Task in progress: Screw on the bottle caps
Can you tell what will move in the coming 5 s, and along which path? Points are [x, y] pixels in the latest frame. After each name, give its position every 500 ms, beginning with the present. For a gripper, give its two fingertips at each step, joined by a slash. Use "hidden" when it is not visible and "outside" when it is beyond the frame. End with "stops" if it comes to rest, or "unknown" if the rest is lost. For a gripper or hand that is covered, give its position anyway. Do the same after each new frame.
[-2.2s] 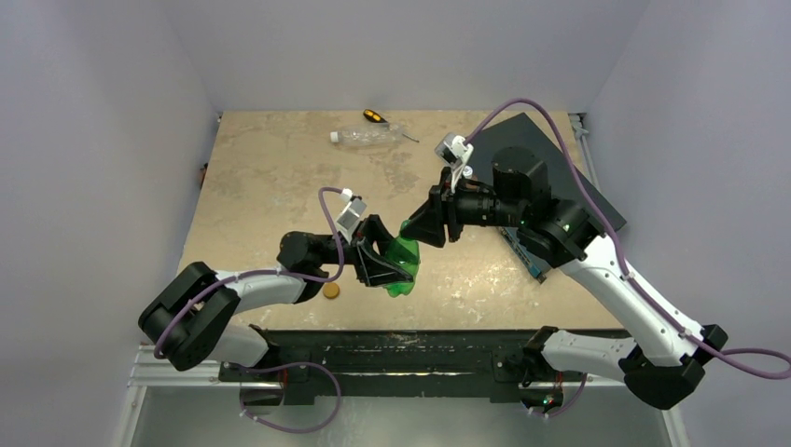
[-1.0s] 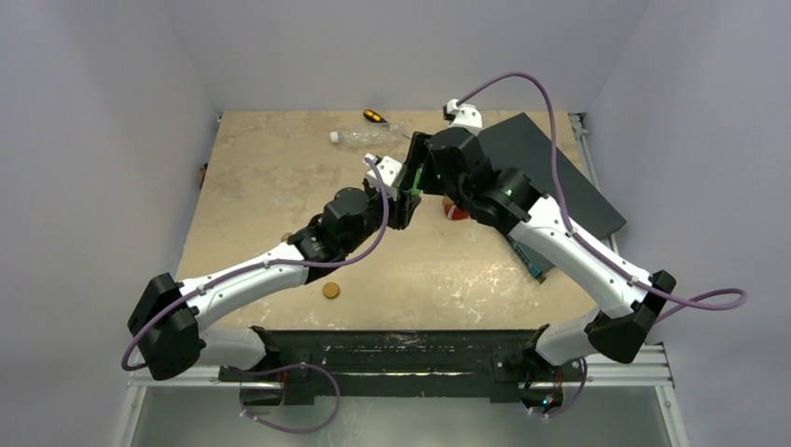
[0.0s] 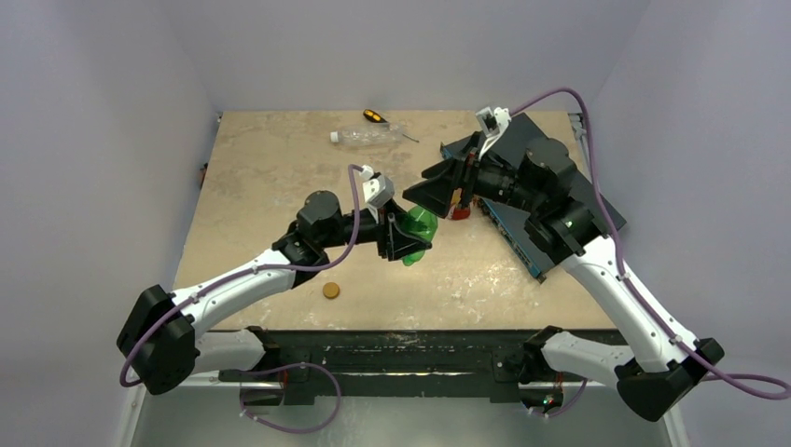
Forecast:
green plastic bottle: [418, 231] [418, 231] [419, 231] [414, 225] [397, 218] [402, 228] [407, 237] [406, 234] [396, 226] [396, 234] [397, 237]
robot's left gripper: [427, 228]/[431, 242] [429, 227]/[433, 241] [430, 225]/[433, 239] [423, 221]/[426, 234] [408, 216]/[411, 229] [422, 236]/[420, 251] [423, 235]/[422, 251] [423, 233]/[422, 248] [409, 223]/[408, 236] [411, 235]/[408, 250] [412, 235]/[409, 250]
robot's right gripper: [405, 190]/[423, 171] [401, 194]/[417, 174] [400, 200]/[415, 178] [408, 203]/[424, 180] [424, 203]/[442, 180] [389, 199]/[403, 173] [383, 208]/[397, 179] [386, 218]/[399, 187] [403, 215]/[422, 187] [393, 204]/[411, 181] [391, 204]/[402, 188]

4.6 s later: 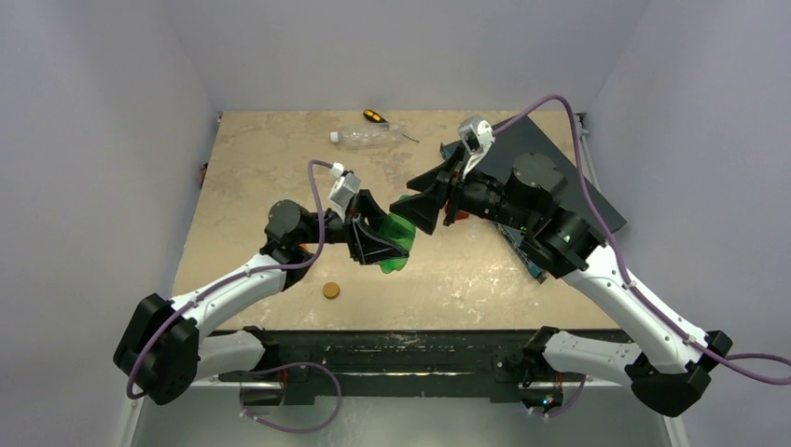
green plastic bottle: [397, 238] [397, 237] [407, 222] [412, 204] [409, 195] [411, 214] [415, 224] [415, 219] [411, 199] [409, 191] [412, 202]
robot's left gripper: [411, 236]/[409, 250] [412, 235]/[409, 249] [415, 225]/[415, 239] [413, 188]/[427, 199] [414, 184]/[427, 196] [421, 215]/[426, 229] [427, 220]/[428, 234] [428, 220]/[429, 235] [416, 187]/[428, 199] [407, 179]/[421, 190] [418, 205]/[425, 218]
robot's right gripper: [392, 203]/[408, 182] [391, 202]/[401, 188] [398, 190]/[405, 183] [410, 150]/[423, 152] [404, 149]/[441, 153] [411, 183]/[427, 163] [410, 194]/[416, 174] [412, 185]/[416, 176] [405, 145]/[417, 146] [388, 146]/[428, 151] [419, 158]/[442, 146]

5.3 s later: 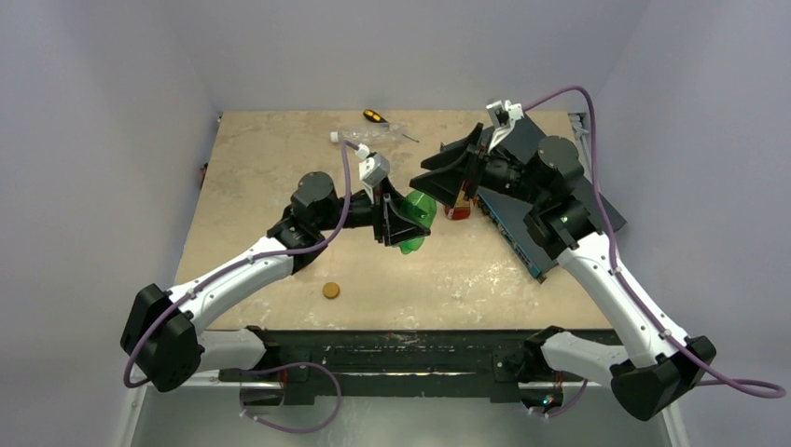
green plastic bottle: [417, 220] [417, 222] [417, 221] [418, 215] [413, 197] [413, 193] [411, 208] [409, 228] [409, 232] [428, 231] [456, 234]
robot's left gripper: [426, 216]/[430, 229] [429, 216]/[430, 230] [431, 218]/[431, 231] [428, 212]/[431, 225] [413, 187]/[427, 198] [400, 181]/[416, 191] [406, 203]/[416, 216] [417, 227]/[421, 243] [418, 227]/[422, 243] [410, 219]/[419, 239] [380, 194]/[406, 215]
robot's right gripper: [412, 179]/[422, 162] [413, 184]/[420, 166] [414, 182]/[418, 170] [412, 173]/[418, 168] [408, 146]/[421, 148] [383, 148]/[421, 154] [419, 155]/[450, 146] [420, 198]/[443, 187] [416, 212]/[430, 206] [422, 207]/[433, 205] [471, 217]/[482, 217]

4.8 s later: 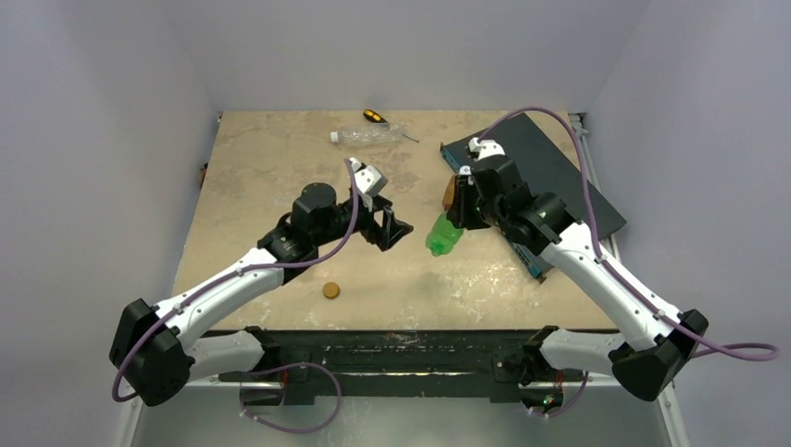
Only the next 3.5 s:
green plastic bottle: [446, 231] [477, 239] stops
robot's left gripper: [392, 204]/[412, 226] [358, 187]/[392, 204] [349, 189]/[384, 204] [346, 188]/[383, 202] [336, 187]/[374, 198] [272, 207]/[315, 197] [256, 252]/[296, 237] [268, 254]/[304, 240]
robot's right gripper: [453, 213]/[464, 212] [480, 223]/[492, 223] [478, 220]/[491, 221] [471, 220]/[500, 223] [469, 214]/[508, 218] [477, 187]/[518, 194] [453, 193]/[494, 194] [447, 195]/[488, 194]

